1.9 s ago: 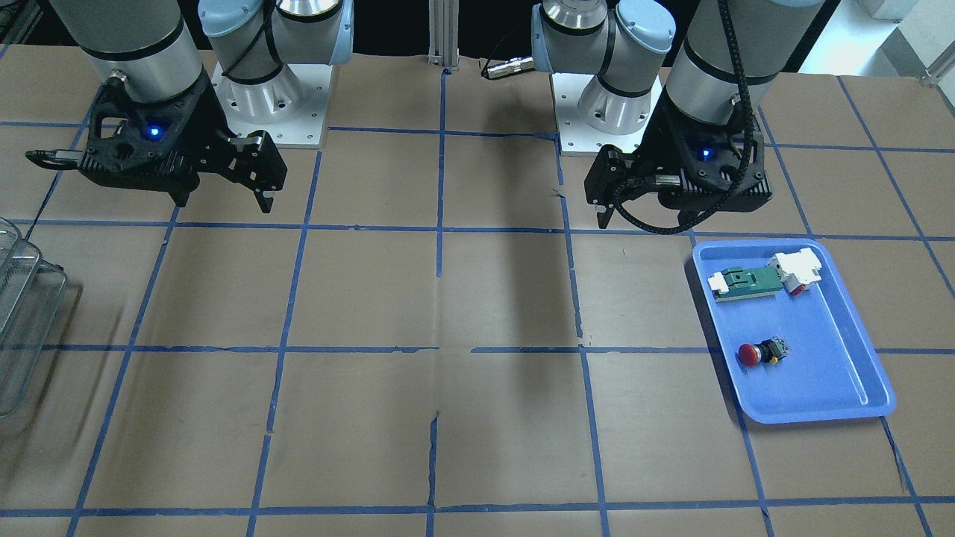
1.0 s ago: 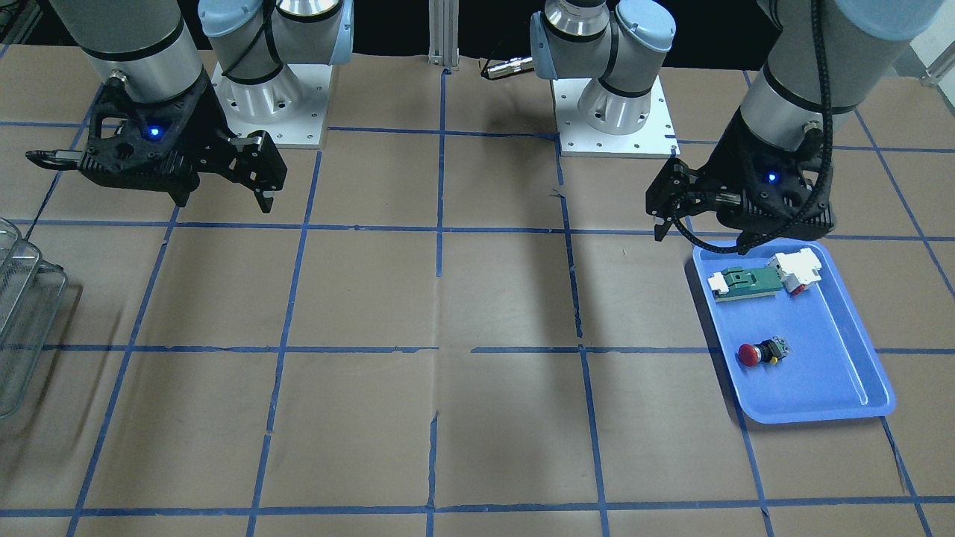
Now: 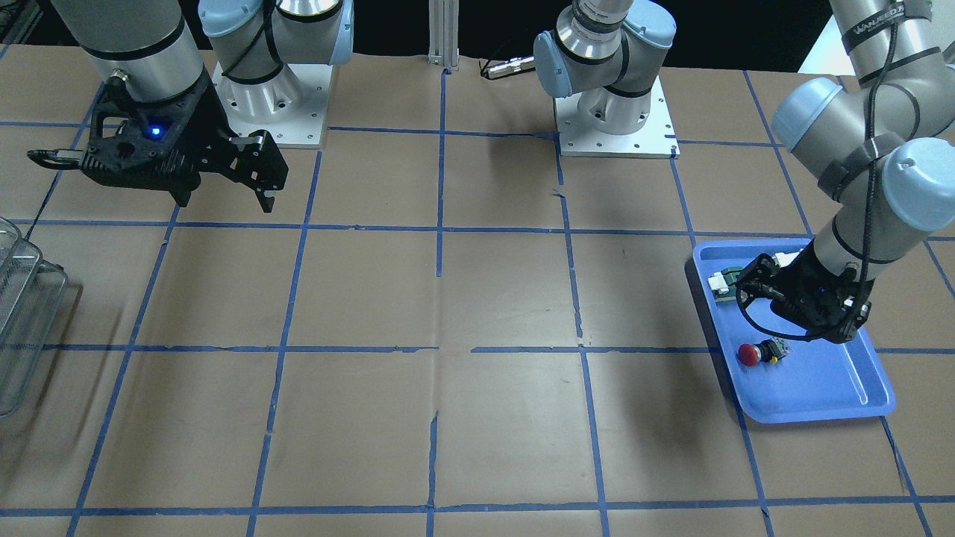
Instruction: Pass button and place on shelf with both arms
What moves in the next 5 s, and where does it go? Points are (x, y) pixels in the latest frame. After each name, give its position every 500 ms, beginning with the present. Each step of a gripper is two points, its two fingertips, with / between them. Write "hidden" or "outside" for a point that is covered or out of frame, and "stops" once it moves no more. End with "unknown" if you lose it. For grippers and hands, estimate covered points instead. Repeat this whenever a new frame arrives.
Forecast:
red push button: (762, 352) (762, 352) (762, 352) (762, 352) (753, 352) (744, 352) (711, 343) (610, 309) (512, 276) (457, 255) (417, 239)
robot's left gripper: (802, 334)/(743, 305) (795, 352)/(749, 315) (802, 367)/(768, 324) (794, 369)/(763, 329) (784, 364)/(764, 337) (787, 364)/(772, 345) (738, 359)/(725, 336) (627, 325)/(616, 300) (534, 291)/(522, 266) (475, 271)/(465, 244) (431, 249)/(422, 221)
robot's right gripper: (263, 208)/(187, 203) (263, 209)/(187, 203) (263, 209)/(187, 204) (263, 209)/(187, 203) (263, 209)/(187, 204) (263, 209)/(187, 204) (291, 205)/(215, 210) (312, 194)/(236, 227) (307, 186)/(240, 245) (328, 164)/(286, 235) (331, 177)/(310, 247)

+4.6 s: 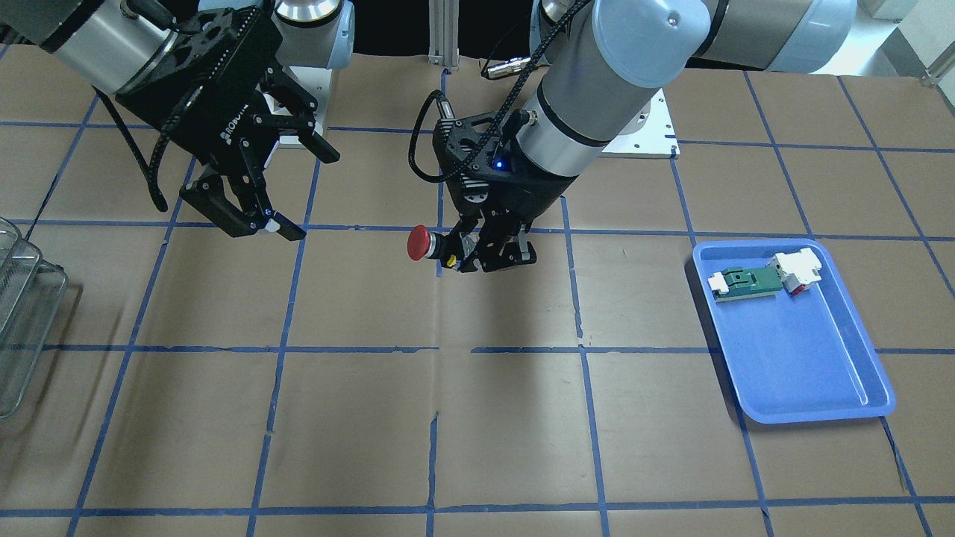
red push button: (440, 249) (407, 235) (375, 220) (358, 209) (355, 200) (351, 191) (349, 187) (335, 191) (257, 231) (198, 261) hidden
robot's left gripper: (463, 266)/(453, 239) (418, 242)/(409, 214) (389, 237)/(382, 208) (380, 238)/(373, 209) (378, 234)/(372, 205) (377, 222)/(371, 193) (376, 213)/(370, 185) (378, 212)/(372, 181) (418, 225)/(397, 159) (559, 245)/(508, 190) (663, 253)/(596, 215)
robot's right gripper: (329, 164)/(296, 235) (333, 182)/(316, 252) (337, 172)/(326, 242) (338, 162)/(326, 232) (342, 154)/(330, 224) (351, 148)/(339, 217) (353, 167)/(346, 206) (350, 176)/(346, 204) (340, 183)/(335, 211) (139, 270)/(121, 298) outside

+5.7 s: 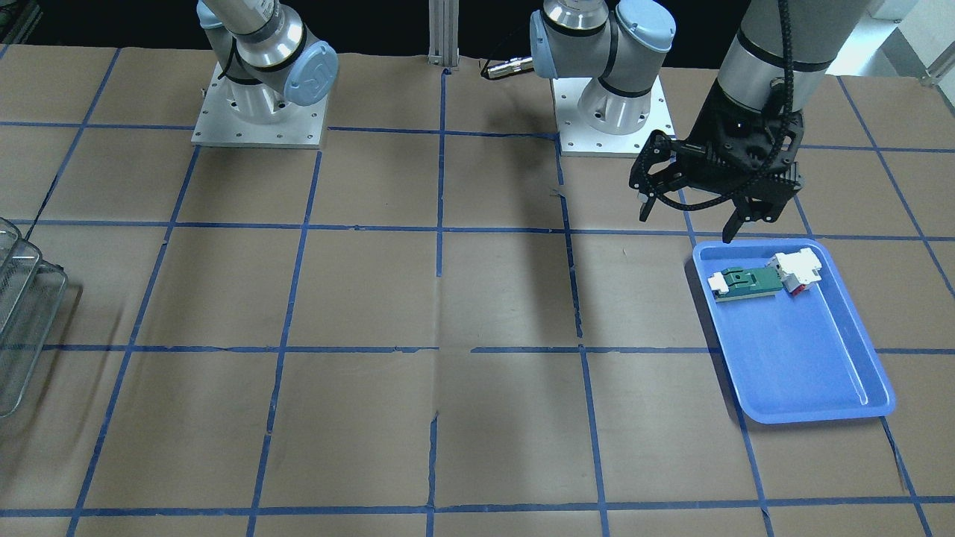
robot's left gripper: (719, 239)/(644, 219) (708, 233)/(637, 233) (694, 229)/(624, 230) (694, 227)/(624, 229) (690, 231)/(621, 236) (688, 233)/(619, 237) (689, 234)/(620, 238) (689, 233)/(620, 237) (689, 233)/(620, 237) (689, 233)/(620, 237) (689, 220)/(620, 223)
robot's right gripper: outside outside outside outside outside (160, 192)/(78, 231) (269, 188)/(187, 199) (245, 200)/(163, 200) stops

